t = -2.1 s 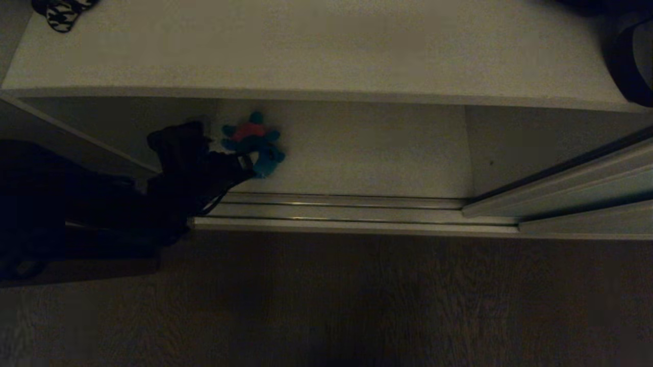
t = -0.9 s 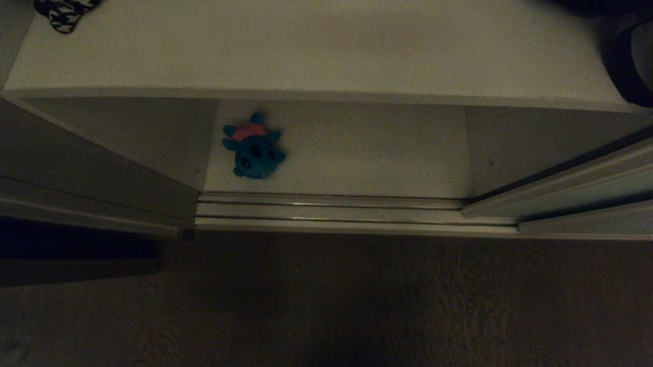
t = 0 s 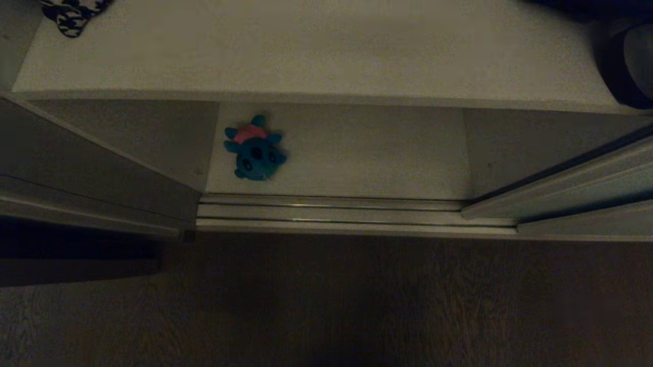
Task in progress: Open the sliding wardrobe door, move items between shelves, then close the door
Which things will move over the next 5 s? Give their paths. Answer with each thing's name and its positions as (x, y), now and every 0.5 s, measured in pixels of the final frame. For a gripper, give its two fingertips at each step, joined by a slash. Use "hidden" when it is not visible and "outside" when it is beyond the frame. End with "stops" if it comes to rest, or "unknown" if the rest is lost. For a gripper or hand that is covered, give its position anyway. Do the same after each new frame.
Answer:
green frog plush toy: hidden (308, 1) (306, 27) (304, 54) (302, 78) (303, 83) (302, 95) (300, 114) (300, 119) stops

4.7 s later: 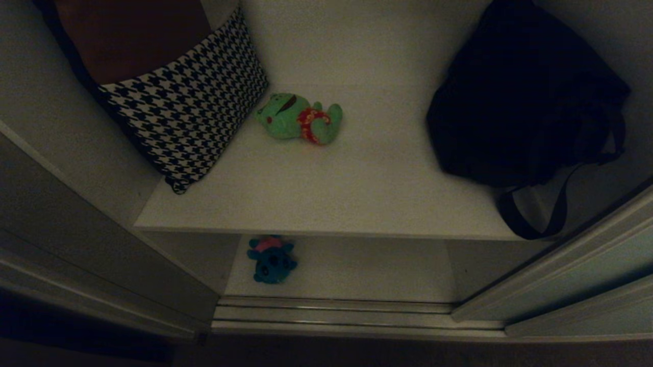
robot's left gripper: outside (132, 0)/(133, 0) (279, 79)/(279, 79) (317, 122)/(317, 122) (317, 125)/(318, 125) (305, 116)/(320, 112) (297, 118)/(331, 113) (300, 128)/(338, 120) (297, 121)/(336, 110) (279, 128)/(317, 105) (276, 133)/(308, 101)

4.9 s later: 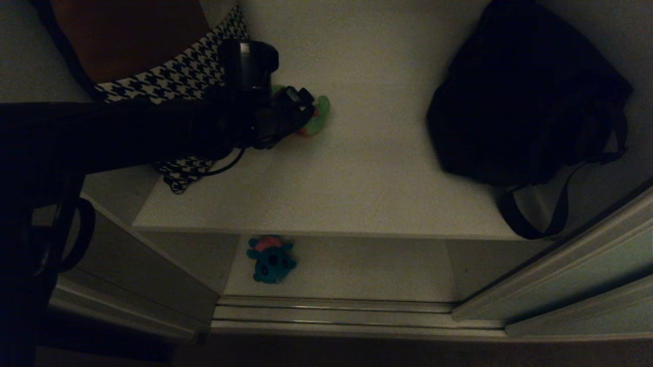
green frog plush toy: (291, 111) (291, 111) (291, 111) (292, 110) (294, 108) (300, 96) (306, 81) (224, 118) (98, 203) (69, 359) (67, 359)
robot's left gripper: (277, 132)/(310, 101) (276, 133)/(305, 100) (285, 134)/(313, 101) (287, 130)/(314, 100) (290, 127)/(310, 106) (301, 108)/(302, 107) (306, 92)/(308, 91) (241, 77)/(243, 76) (33, 256)/(36, 257) outside outside

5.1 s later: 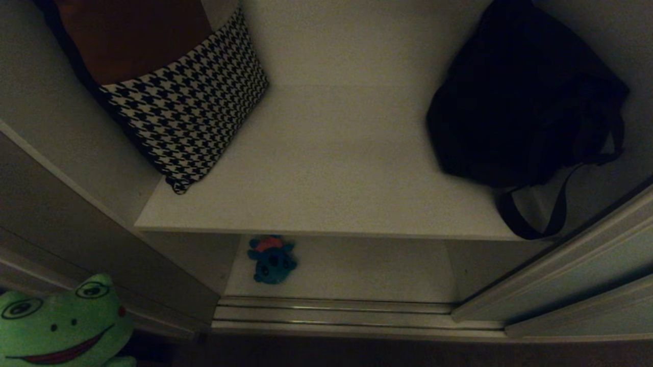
green frog plush toy: (67, 359) (67, 359) (67, 359) (64, 359) (62, 359) (61, 359) (61, 359) (61, 359) (56, 355) (64, 343) (148, 300)
robot's left gripper: outside outside outside outside outside outside outside outside outside outside (115, 326)/(118, 326)

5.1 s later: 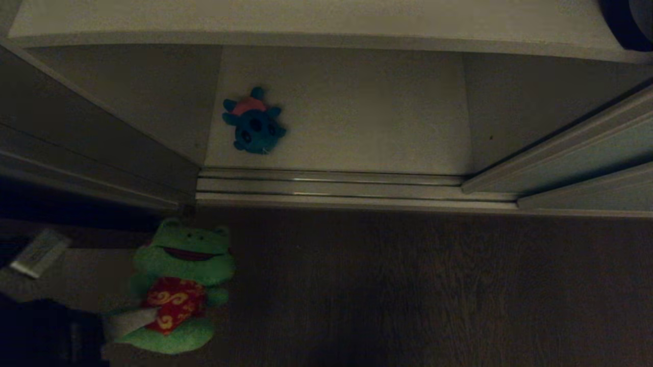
green frog plush toy: (178, 286) (265, 230) (303, 175) (303, 143) (303, 124) (310, 124) (316, 124) stops
robot's left gripper: (147, 310)/(150, 310) (245, 243)/(247, 242) (289, 186)/(290, 186) (294, 157)/(296, 157) (297, 143)/(299, 143) (299, 128)/(300, 127) (301, 140)/(314, 138) (288, 126)/(314, 121) (281, 136)/(282, 136) (205, 163)/(206, 163) (24, 310)/(25, 311)

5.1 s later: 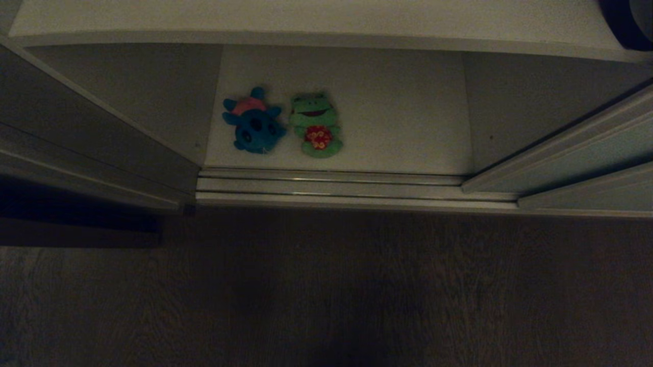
green frog plush toy: (316, 124) (316, 124) (316, 124) (317, 130) (318, 141) (320, 160) (320, 178) (322, 193) (322, 202) stops
robot's left gripper: (6, 360)/(7, 360) outside outside stops

